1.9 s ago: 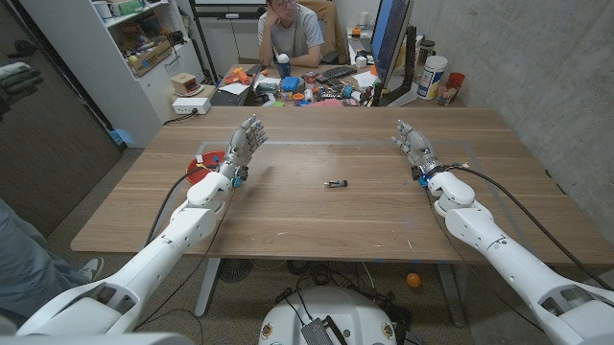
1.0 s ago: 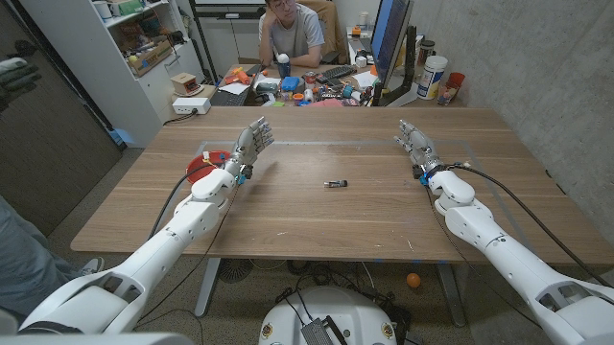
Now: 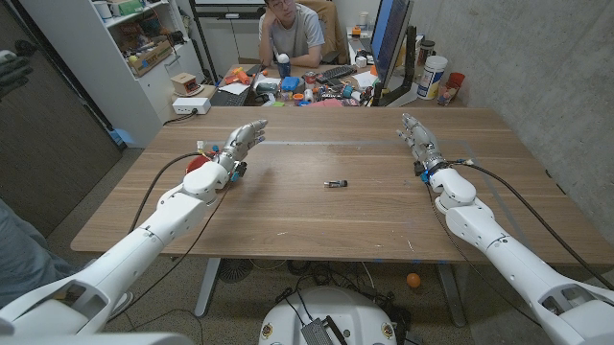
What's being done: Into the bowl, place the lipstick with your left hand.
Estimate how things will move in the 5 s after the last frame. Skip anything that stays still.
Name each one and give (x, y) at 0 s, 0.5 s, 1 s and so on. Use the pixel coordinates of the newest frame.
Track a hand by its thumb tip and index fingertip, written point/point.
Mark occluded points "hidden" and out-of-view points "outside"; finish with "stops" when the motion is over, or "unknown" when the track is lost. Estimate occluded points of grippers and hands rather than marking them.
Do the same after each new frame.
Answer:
left robot hand: (257, 127)/(268, 121) (258, 127)/(268, 121) (263, 124)/(272, 121) (275, 125)/(272, 117) (283, 126)/(277, 115) (292, 131)/(289, 118) (301, 140)/(302, 126) (309, 152)/(313, 137) (317, 164)/(322, 149) (324, 176)/(329, 160) (330, 185)/(333, 169)

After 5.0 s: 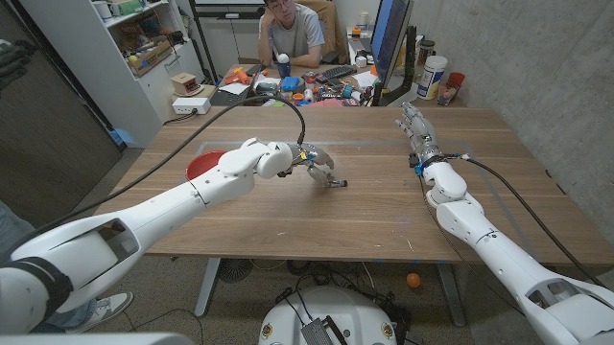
right robot hand: (396, 121)/(405, 103) (398, 120)/(407, 101) (399, 120)/(409, 101) (398, 121)/(407, 103) (398, 122)/(408, 105) (400, 126)/(410, 108) (400, 129)/(412, 112) (401, 132)/(413, 114) stops

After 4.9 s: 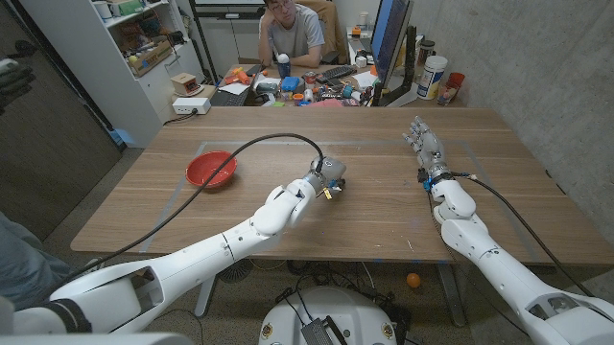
black and silver lipstick: (334, 182) (329, 173) (324, 164) (309, 162) (289, 164) (262, 165) (232, 163) (213, 160) (198, 157) (194, 156) (201, 158)
left robot hand: (334, 188)/(337, 178) (329, 179)/(332, 169) (325, 170)/(328, 160) (311, 168)/(314, 158) (289, 169)/(292, 160) (262, 170)/(265, 160) (233, 168)/(233, 158) (216, 164)/(214, 155) (201, 161)/(198, 153) (198, 160)/(194, 152) (206, 162)/(202, 154)
right robot hand: (403, 134)/(417, 117) (402, 133)/(415, 115) (401, 132)/(412, 113) (398, 129)/(408, 111) (393, 127)/(402, 109) (389, 127)/(397, 108) (386, 127)/(394, 108) (385, 129)/(392, 110) (383, 131)/(390, 113) stops

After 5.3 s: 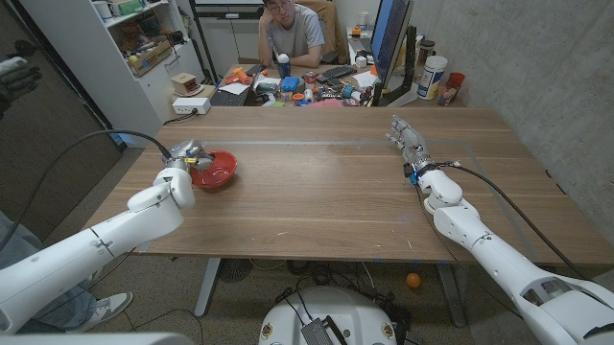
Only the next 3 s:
black and silver lipstick: (204, 160) (208, 164) (212, 166) (212, 169) (209, 175) stops
left robot hand: (209, 164)/(205, 156) (213, 167)/(210, 159) (217, 170)/(213, 161) (220, 168)/(215, 161) (222, 165)/(214, 157) (225, 152)/(216, 146) (228, 140)/(219, 135)

